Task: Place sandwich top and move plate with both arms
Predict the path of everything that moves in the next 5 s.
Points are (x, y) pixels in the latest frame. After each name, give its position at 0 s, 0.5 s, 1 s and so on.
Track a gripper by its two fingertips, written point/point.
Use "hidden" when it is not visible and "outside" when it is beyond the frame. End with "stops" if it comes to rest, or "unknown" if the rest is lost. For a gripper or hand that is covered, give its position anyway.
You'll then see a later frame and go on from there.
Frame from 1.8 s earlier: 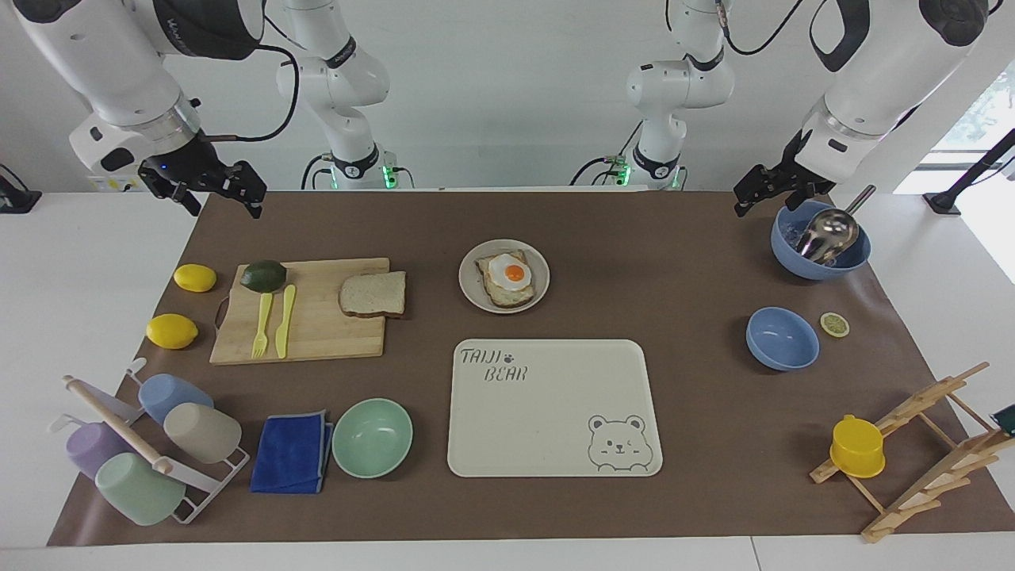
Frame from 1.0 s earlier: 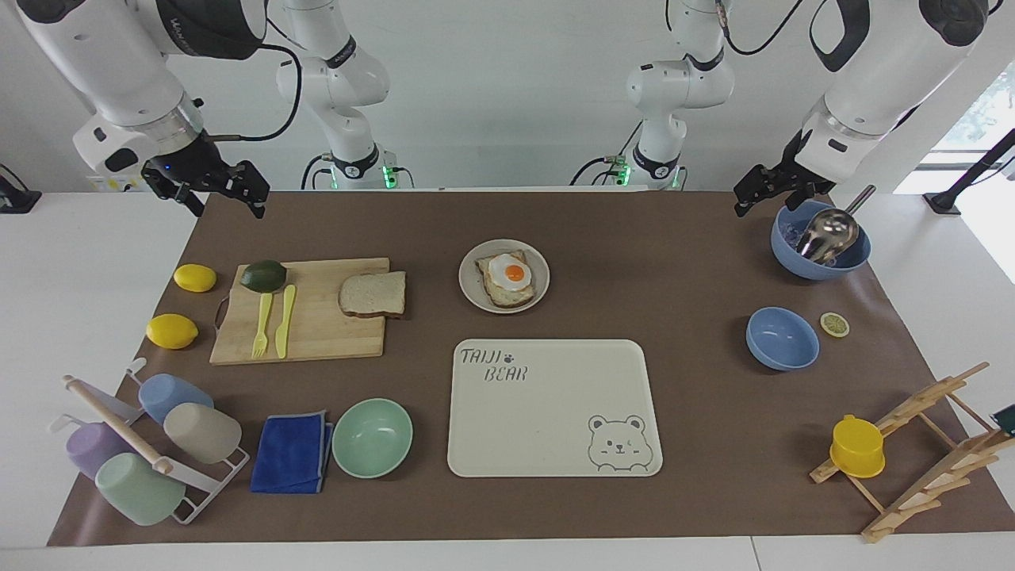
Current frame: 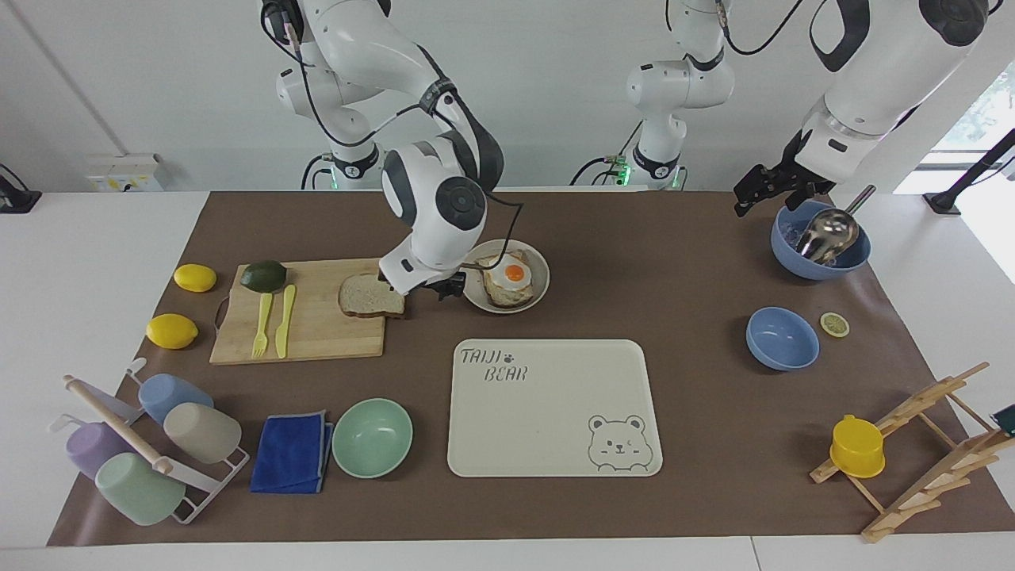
plain bread slice: (373, 293) (373, 293) (373, 293) (366, 295) (371, 294) (447, 264) (499, 268) stops
robot's left gripper: (743, 211)/(790, 206) (743, 211)/(790, 206) (743, 211)/(790, 206) (743, 211)/(790, 206) (743, 211)/(790, 206) (743, 211)/(790, 206) (743, 211)/(790, 206) (743, 211)/(790, 206) (732, 206)/(780, 201) (639, 230)/(684, 232) (587, 250)/(629, 253)
robot's right gripper: (393, 287)/(438, 296) (378, 284)/(418, 293) (377, 283)/(415, 291) (378, 285)/(403, 290) (393, 285)/(398, 286) (469, 244)/(472, 245) (520, 250)/(523, 251) (520, 254)/(539, 255) (450, 247)/(498, 251) (280, 218)/(336, 219) (209, 226)/(264, 228)

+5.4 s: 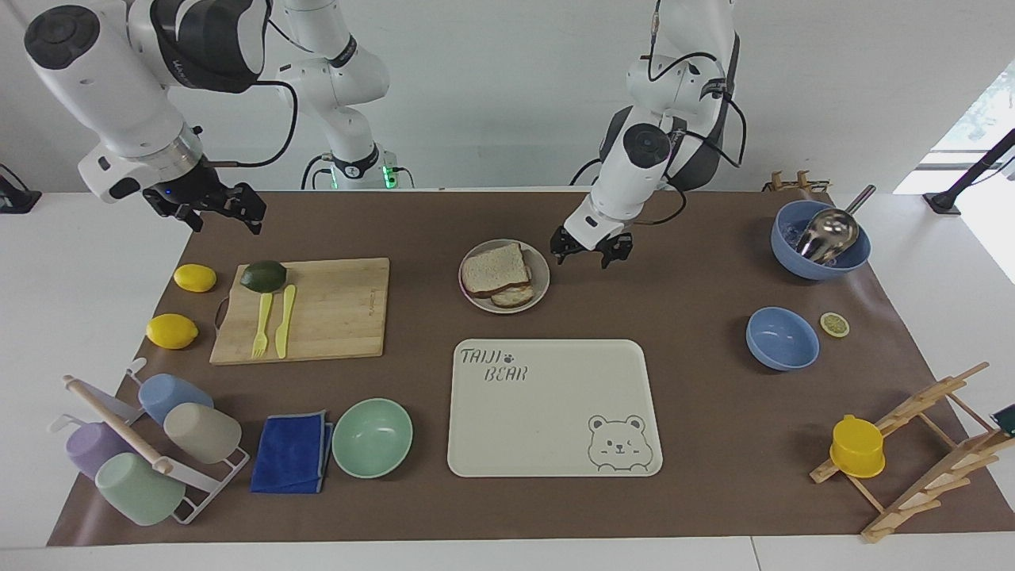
plain bread slice: (495, 271) (495, 271) (495, 271) (498, 271) (501, 276) (518, 299) (540, 331) (543, 378) (537, 387) stops
round beige plate: (504, 276) (504, 276) (504, 276) (507, 278) (509, 281) (527, 301) (549, 331) (553, 379) (546, 390) stops
bread slice with egg topping: (506, 279) (506, 279) (506, 279) (509, 281) (512, 285) (530, 306) (552, 337) (556, 385) (549, 395) stops
robot's left gripper: (560, 264)/(601, 268) (541, 282)/(570, 283) (539, 282)/(562, 282) (546, 281)/(555, 281) (549, 279)/(550, 279) (566, 273)/(568, 273) (599, 322)/(601, 321) (604, 375)/(605, 375) (596, 384)/(598, 384) (583, 378)/(613, 381) (639, 348)/(680, 353)
robot's right gripper: (200, 227)/(255, 230) (193, 227)/(248, 228) (194, 226)/(249, 227) (195, 225)/(250, 226) (196, 219)/(251, 219) (198, 204)/(254, 204) (191, 203)/(247, 204) (192, 204)/(249, 204) stops

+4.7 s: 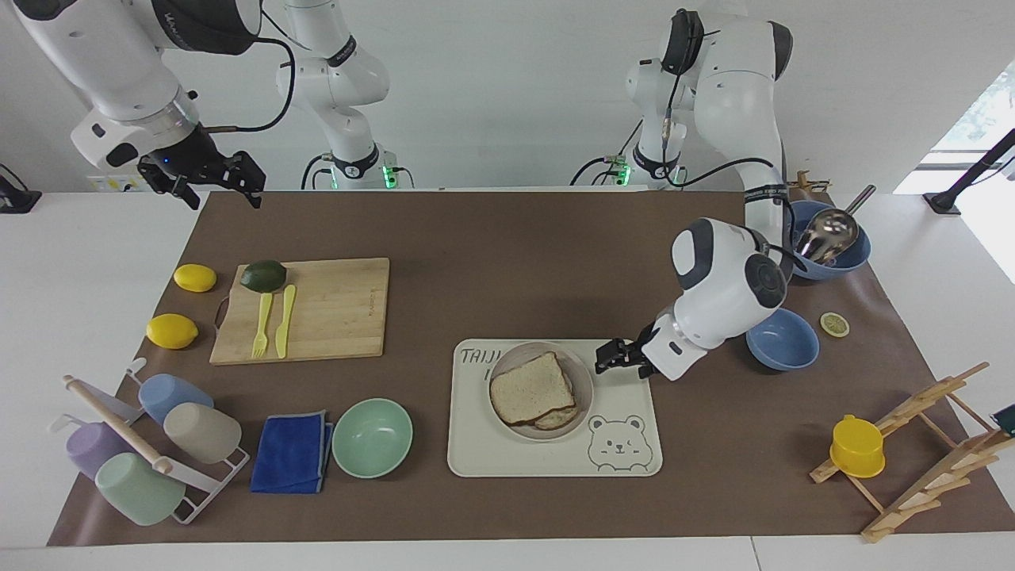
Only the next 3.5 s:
robot's left gripper: (602, 371)/(642, 375) (680, 327)/(726, 330) (749, 247)/(802, 245) (758, 180)/(810, 177) (747, 215)/(796, 212) stops

